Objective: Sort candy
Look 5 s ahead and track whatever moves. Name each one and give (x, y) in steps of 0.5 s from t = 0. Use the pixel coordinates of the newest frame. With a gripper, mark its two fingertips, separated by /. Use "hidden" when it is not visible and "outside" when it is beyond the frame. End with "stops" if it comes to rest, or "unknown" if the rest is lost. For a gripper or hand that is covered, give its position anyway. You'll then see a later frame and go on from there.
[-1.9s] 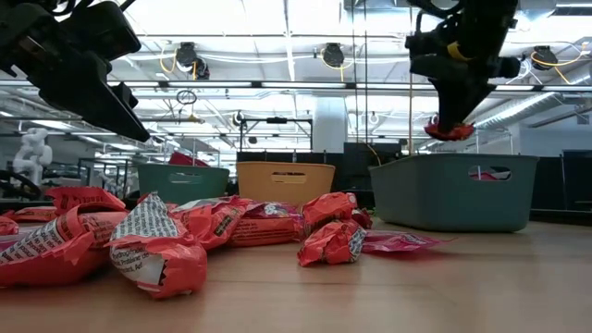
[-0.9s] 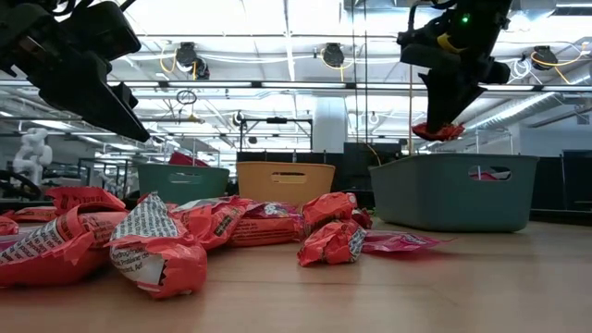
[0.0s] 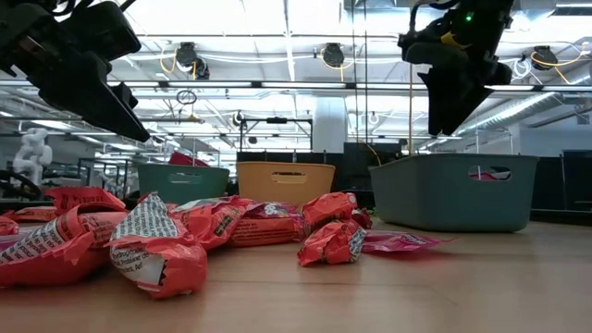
robot's right gripper: (433, 134)/(446, 134) (445, 94)/(456, 99) (477, 75)/(477, 86) (435, 2)/(424, 31) (402, 44)/(398, 65) (392, 49)/(391, 69) (381, 53)/(381, 71) (375, 75)/(376, 91) stops

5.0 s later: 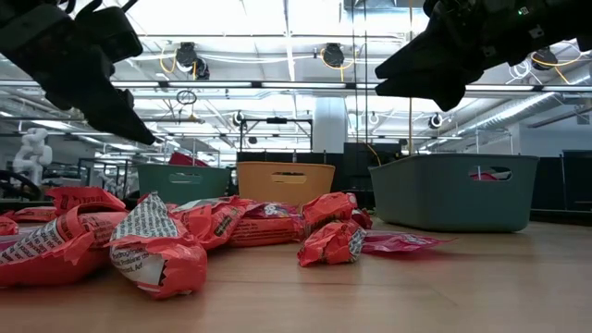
red wrapped candy: hidden hidden hidden hidden hidden hidden (168, 112) (175, 115) (183, 118) (175, 139) hidden
robot's left gripper: (152, 142)/(141, 128) (144, 154)/(130, 142) (135, 176)/(112, 172) (118, 225)/(91, 235) (110, 224)/(101, 227) (123, 160)/(119, 161) (159, 115)/(158, 115) (167, 120)/(169, 121) (180, 114)/(182, 114) (166, 143)/(169, 144) (164, 144)/(172, 147)

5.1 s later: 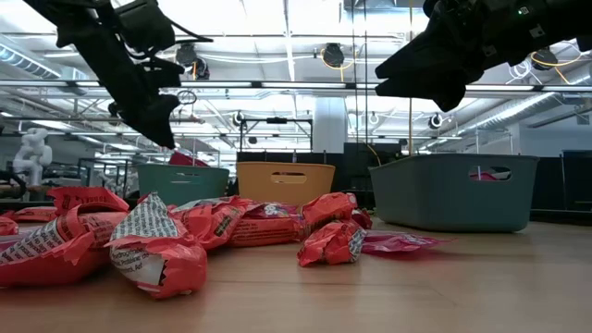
robot's left gripper: (165, 145)/(173, 148) (173, 134)/(180, 133) (159, 135)/(166, 132) (153, 126)/(158, 121) (145, 111)/(142, 100) (135, 129)/(128, 122) (153, 114)/(142, 107) (167, 106)/(159, 95) (174, 110)/(168, 95) (171, 115)/(172, 94) (156, 174)/(170, 167)

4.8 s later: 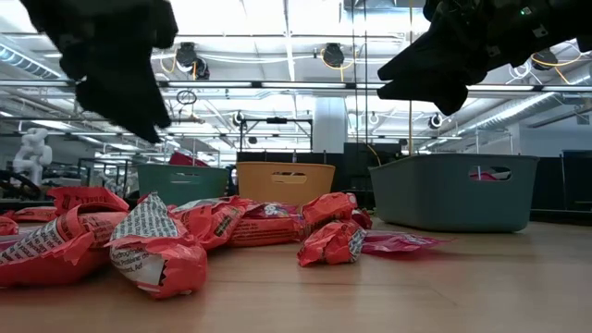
orange wrapped candy: (161, 215) hidden hidden (148, 204) (174, 132) (268, 102) (361, 71) (399, 114) hidden hidden hidden
robot's left gripper: (157, 147)/(168, 133) (152, 216)/(167, 216) (151, 228)/(166, 230) (149, 212)/(151, 212) (188, 138)/(190, 134) (283, 88)/(286, 85) (375, 65)/(379, 63) (405, 118)/(410, 117) (379, 128)/(390, 128) (302, 101)/(305, 95) (206, 139)/(202, 134)
robot's right gripper: (378, 77)/(378, 94) (378, 77)/(378, 94) (378, 78)/(378, 95) (378, 78)/(378, 95) (395, 88)/(391, 110) (429, 115)/(423, 136) (446, 105)/(438, 129) (464, 96)/(453, 124) (465, 98)/(453, 124) (452, 100)/(443, 125) (425, 103)/(422, 122)

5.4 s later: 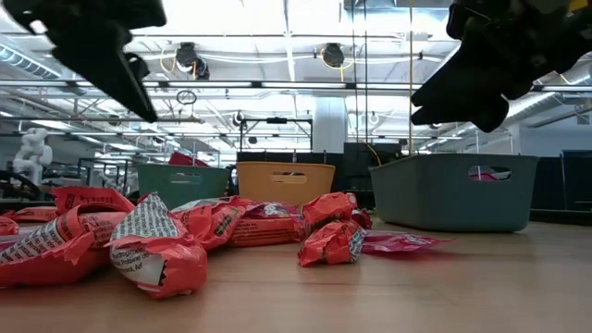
pink candy packet: (13, 240) (13, 240) (13, 240) (13, 240) (13, 240) (13, 240) (13, 240) (13, 238) (10, 238) (22, 222) (46, 196)
robot's left gripper: (154, 123)/(144, 115) (125, 134)/(111, 124) (135, 129)/(124, 117) (131, 137)/(116, 123) (81, 154)/(58, 132) (32, 185)/outside (6, 230)/outside (1, 219)/outside outside outside outside

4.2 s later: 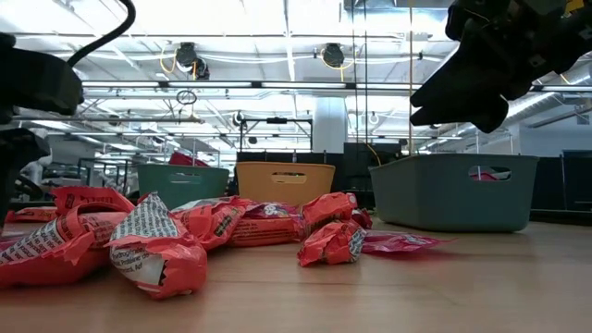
pink candy packet: (7, 238) (32, 212) (56, 186) (139, 150) (249, 119) (271, 143) (277, 154) (282, 169) hidden hidden hidden
robot's left gripper: outside outside (23, 218)/(13, 220) (177, 145)/(174, 145) (267, 101)/(270, 100) (279, 140)/(283, 139) (280, 150)/(284, 149) (271, 152)/(283, 151) (230, 125)/(239, 124) (166, 121)/(159, 119) (107, 112)/(84, 104)
robot's right gripper: (410, 104)/(411, 121) (410, 104)/(411, 121) (410, 104)/(411, 121) (411, 104)/(411, 121) (411, 105)/(411, 120) (412, 108)/(412, 123) (412, 108)/(412, 122) (412, 107)/(412, 122) (411, 105)/(411, 120) (408, 98)/(408, 115) (379, 60)/(382, 73)

